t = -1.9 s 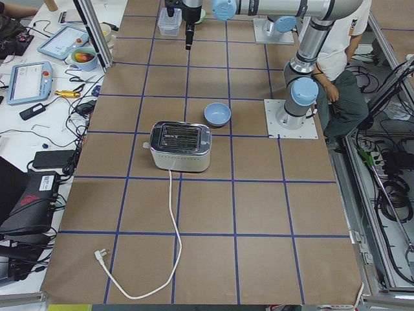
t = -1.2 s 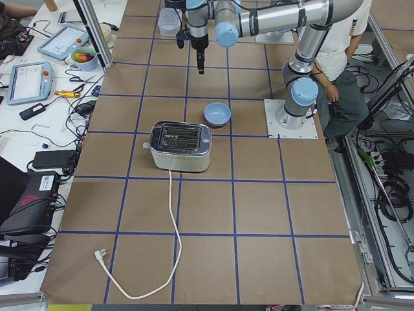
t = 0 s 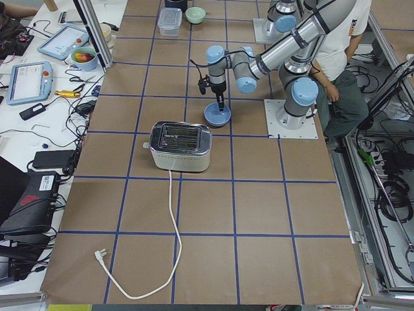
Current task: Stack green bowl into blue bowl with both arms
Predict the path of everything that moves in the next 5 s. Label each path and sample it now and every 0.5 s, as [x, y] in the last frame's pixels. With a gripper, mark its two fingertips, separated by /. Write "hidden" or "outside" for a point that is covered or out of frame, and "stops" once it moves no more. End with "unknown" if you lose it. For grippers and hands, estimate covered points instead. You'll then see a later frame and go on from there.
blue bowl: [217, 115] [207, 93] [196, 71] [188, 63] [182, 63] stops
right gripper: [222, 112]/[221, 108] [209, 88]/[209, 85] [196, 64]/[196, 62] [189, 55]/[189, 53] [183, 55]/[183, 53] [178, 54]/[178, 52] [173, 53]/[173, 50] [180, 52]/[180, 48] [187, 50]/[187, 47] stops

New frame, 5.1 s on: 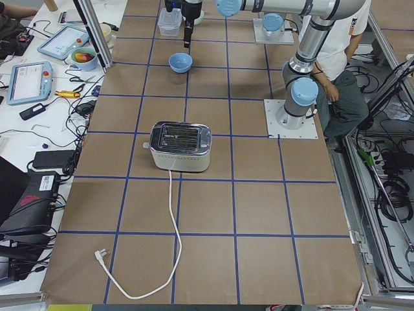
green bowl: [194, 16] [183, 30] [176, 43] [177, 53] [178, 57] stops
left gripper: outside outside [181, 38]/[180, 36] [181, 48]/[180, 46] [180, 48]/[180, 46] [180, 47]/[179, 43] outside outside outside outside outside

